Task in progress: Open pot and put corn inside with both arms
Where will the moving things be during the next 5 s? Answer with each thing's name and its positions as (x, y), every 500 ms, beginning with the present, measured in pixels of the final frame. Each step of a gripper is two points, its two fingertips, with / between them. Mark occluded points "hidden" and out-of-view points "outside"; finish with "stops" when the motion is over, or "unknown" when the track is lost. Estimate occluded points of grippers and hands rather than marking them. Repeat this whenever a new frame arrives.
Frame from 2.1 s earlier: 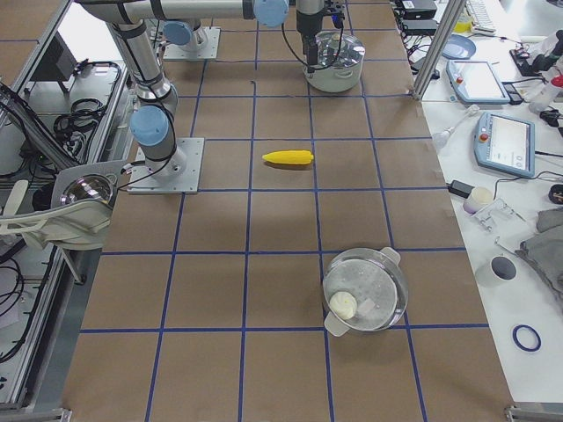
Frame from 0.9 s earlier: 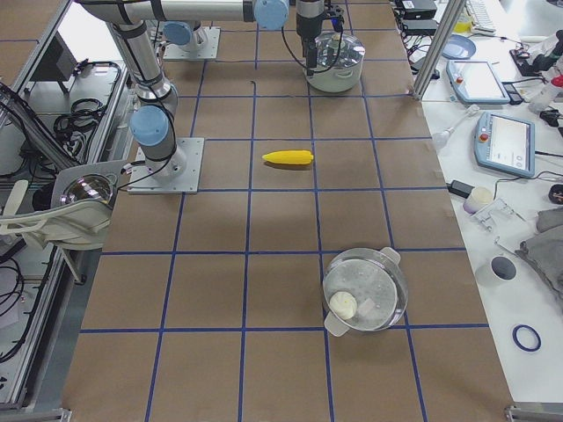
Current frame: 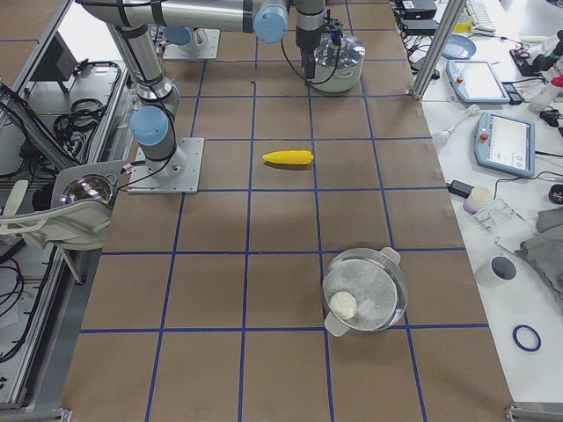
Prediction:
yellow corn cob: (289, 157) (289, 157) (289, 157) (289, 157) (289, 157) (289, 157) (291, 155) (300, 146) (309, 136) (322, 92) (337, 33)
glass pot lid: (335, 47) (335, 47) (335, 47) (335, 47) (335, 47) (336, 46) (336, 41) (334, 24) (333, 7) (323, 14) (311, 29)
left gripper: (308, 85)/(308, 77) (309, 89)/(309, 81) (309, 115)/(309, 107) (310, 145)/(310, 137) (307, 160)/(307, 151) (302, 163)/(302, 154) (301, 162)/(301, 153) (310, 152)/(310, 143) (319, 142)/(319, 134) (331, 97)/(331, 90) (345, 39)/(345, 32)
right gripper: outside outside outside (340, 40)/(340, 33) (340, 40)/(339, 34) (339, 41)/(338, 36) (338, 42)/(338, 37) outside outside outside (312, 25)/(312, 21)

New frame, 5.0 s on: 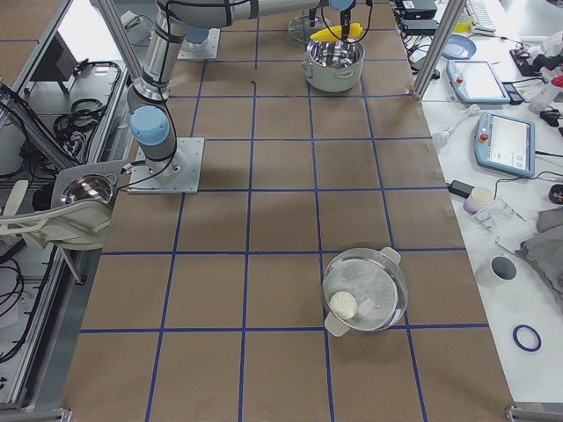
yellow corn cob: (337, 33) (334, 34) (334, 45) (335, 56) (335, 62) stops
left gripper: (345, 39)/(345, 32) (342, 40)/(342, 33) (341, 43)/(341, 36) (341, 45)/(341, 38) (343, 46)/(342, 39) (340, 48)/(340, 41) (330, 55)/(330, 47) (320, 61)/(320, 53) (318, 60)/(317, 52) (321, 54)/(320, 46) (321, 53)/(320, 45)

